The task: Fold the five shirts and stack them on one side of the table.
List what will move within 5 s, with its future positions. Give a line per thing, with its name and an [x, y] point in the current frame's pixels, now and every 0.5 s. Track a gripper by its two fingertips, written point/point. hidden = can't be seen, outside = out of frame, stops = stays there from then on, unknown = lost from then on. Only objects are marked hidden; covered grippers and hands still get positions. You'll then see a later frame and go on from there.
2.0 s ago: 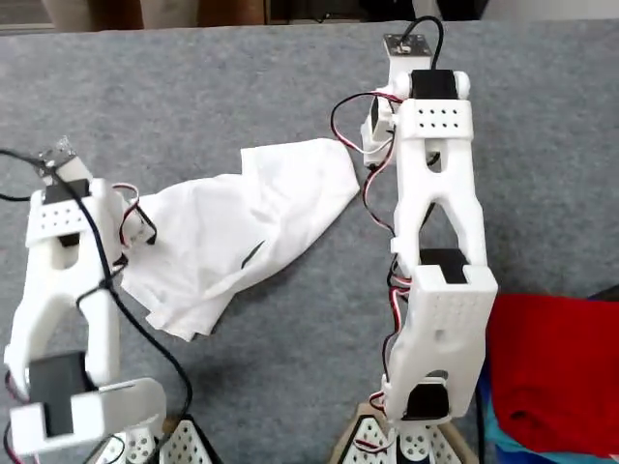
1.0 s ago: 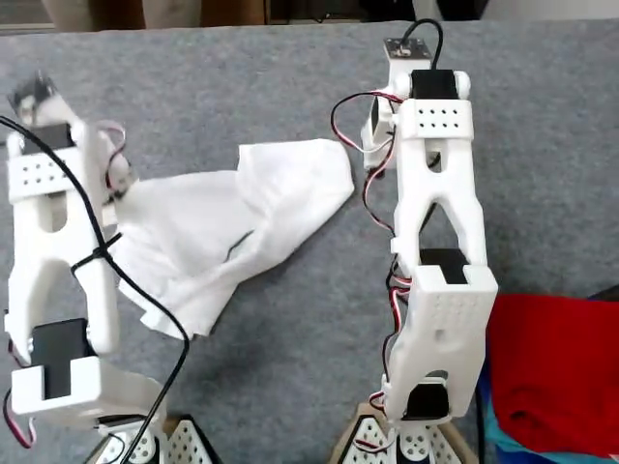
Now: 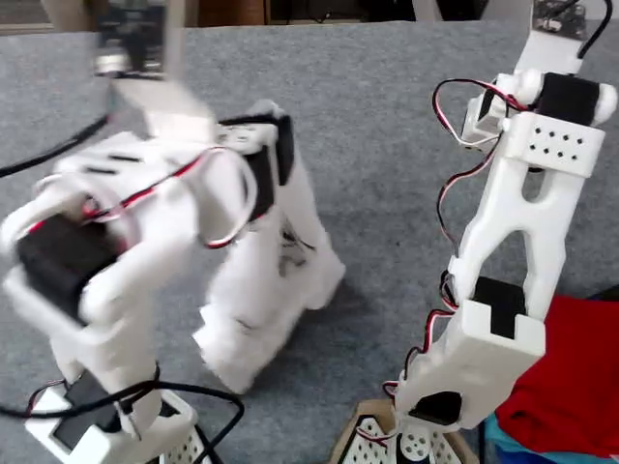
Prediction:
white printed T-shirt: [269, 266] [282, 295] [281, 295] [269, 295] [266, 295] [263, 289] [248, 261] [334, 130] [327, 133] [180, 177] [92, 216]
left gripper: [285, 118]/[271, 118] [305, 220]/[293, 222] [302, 217]/[238, 242] [104, 196]/[48, 249] [24, 248]/[0, 297] [27, 258]/[0, 304] [27, 258]/[0, 304] [29, 257]/[0, 304] [39, 249]/[0, 298] outside outside
right gripper: [479, 153]/[524, 164] [491, 155]/[538, 171] [472, 148]/[518, 161] [306, 193]/[355, 183] [262, 245]/[300, 224] [276, 226]/[295, 215] [285, 140]/[297, 137] [385, 34]/[399, 34] [295, 58]/[308, 53] [174, 50]/[186, 42] [131, 58]/[143, 49]

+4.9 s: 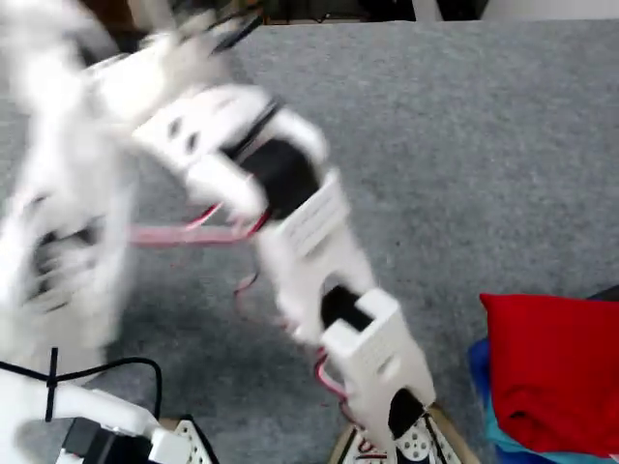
white printed T-shirt: [63, 213] [208, 227] [247, 235] [247, 235] [247, 235] [247, 235] [249, 235] [253, 238] [255, 241] [255, 250] [255, 250]
right gripper: [77, 44]/[89, 34] [346, 114]/[358, 112] [404, 162]/[431, 162] [229, 198]/[263, 182] [148, 226]/[180, 204] [138, 243]/[162, 225] [165, 235]/[175, 228] [197, 213]/[207, 207] [226, 225]/[236, 219] [233, 288]/[259, 266] [215, 271]/[246, 242]

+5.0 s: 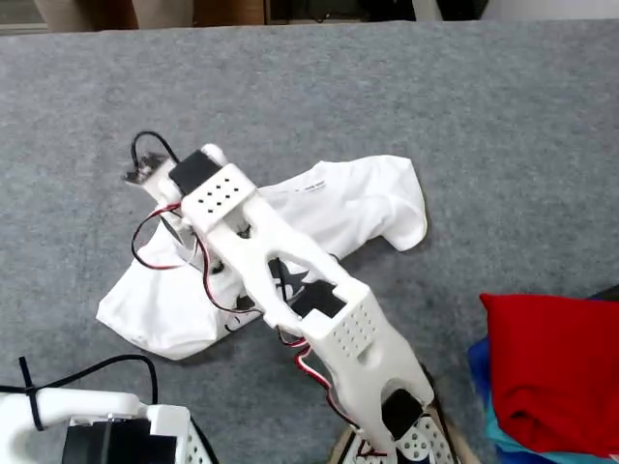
white printed T-shirt: [255, 250] [255, 250] [255, 250] [255, 250] [255, 250] [255, 248] [252, 237] [250, 226] [268, 202] [294, 176] [294, 181]
left gripper: outside outside outside outside outside outside outside outside outside [73, 247]/[24, 288] [147, 158]/[99, 193]
right gripper: [215, 271]/[246, 242] [155, 273]/[188, 246] [157, 268]/[187, 243] [159, 264]/[186, 240] [165, 258]/[187, 238] [187, 239]/[197, 232] [202, 197]/[213, 191] [217, 155]/[229, 150] [292, 106]/[304, 103] [359, 52]/[371, 50] [347, 67]/[359, 65]

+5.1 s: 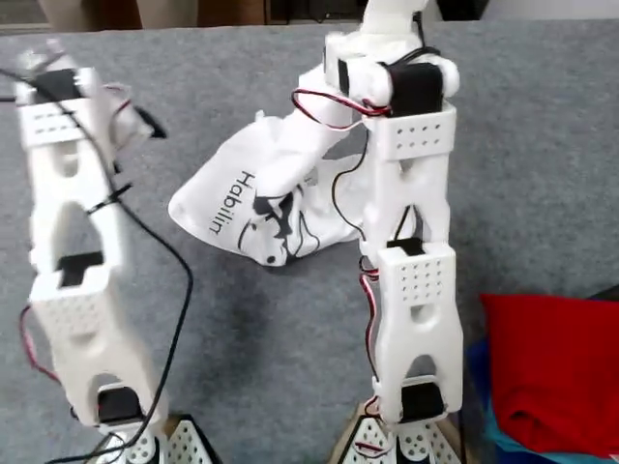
white printed T-shirt: [292, 184] [292, 188] [294, 189] [295, 190] [299, 203] [297, 208] [294, 212] [292, 215] stops
left gripper: [165, 136]/[118, 170] [252, 142]/[205, 162] [235, 166]/[205, 177] [217, 190]/[205, 191] [201, 230]/[191, 230] [189, 236]/[168, 247] [180, 229]/[144, 255] [180, 223]/[135, 258] [196, 223]/[151, 258] [202, 224]/[160, 254] [188, 223]/[158, 241]
right gripper: [342, 73]/[354, 72] [366, 91]/[377, 90] [369, 91]/[381, 90] [373, 91]/[385, 90] [360, 112]/[372, 111] [357, 119]/[368, 118] [357, 121]/[368, 120] [357, 123]/[368, 122] [357, 125]/[368, 125] stops

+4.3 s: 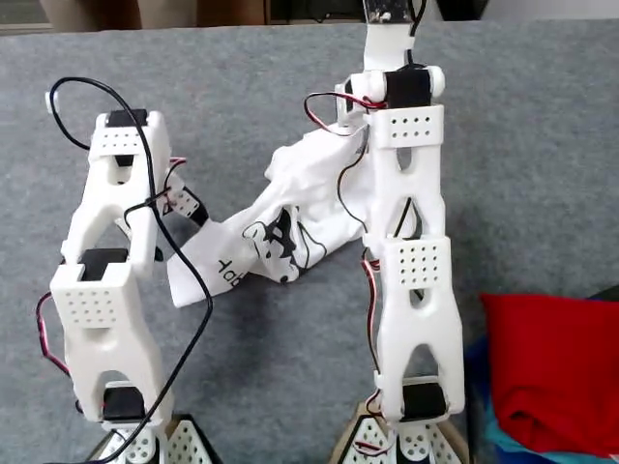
white printed T-shirt: [294, 218] [292, 218] [290, 218] [288, 218] [263, 169] [234, 137] [266, 193] [270, 184] [303, 191] [311, 203] [311, 205]
left gripper: [208, 225]/[161, 259] [193, 223]/[159, 246] [179, 221]/[157, 234] [164, 219]/[155, 221] [110, 99]/[102, 108] [40, 90]/[30, 103] [0, 164]/[0, 174] [48, 121]/[45, 135] [83, 108]/[67, 120] [171, 110]/[152, 123] [256, 123]/[234, 135]
right gripper: [356, 130]/[368, 129] [356, 130]/[368, 129] [356, 130]/[368, 129] [356, 130]/[368, 129] [354, 99]/[366, 98] [403, 6]/[418, 6] [513, 0]/[537, 0] [428, 0]/[444, 0] [378, 19]/[391, 18] [369, 71]/[381, 69] [380, 103]/[392, 102]

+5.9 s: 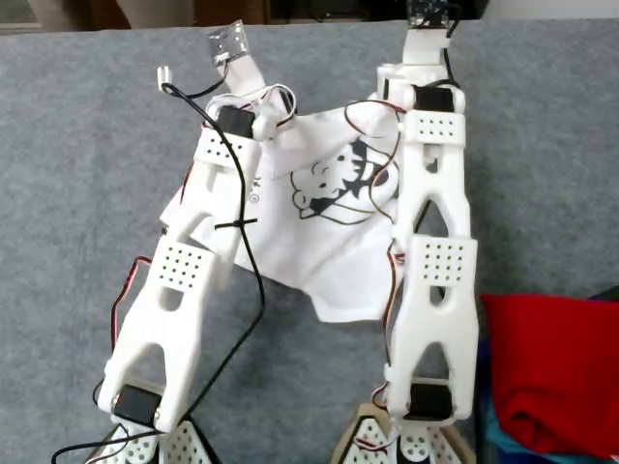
white printed T-shirt: [311, 205] [311, 205] [311, 204] [310, 203] [310, 201] [307, 195] [301, 186] [289, 163] [286, 163] [292, 185] [295, 198]
left gripper: [292, 121]/[271, 133] [292, 127]/[277, 135] [289, 127]/[279, 133] [282, 119]/[272, 126] [275, 111]/[266, 118] [258, 89]/[249, 95] [211, 64]/[202, 72] [136, 37]/[126, 47] [101, 58]/[93, 70] [100, 115]/[94, 128] [99, 149]/[95, 162]
right gripper: [393, 106]/[404, 105] [393, 106]/[404, 105] [393, 106]/[404, 105] [393, 106]/[404, 105] [393, 106]/[404, 105] [393, 106]/[404, 105] [398, 86]/[410, 85] [431, 29]/[445, 29] [445, 1]/[461, 1] [437, 4]/[452, 1] [431, 5]/[447, 2]

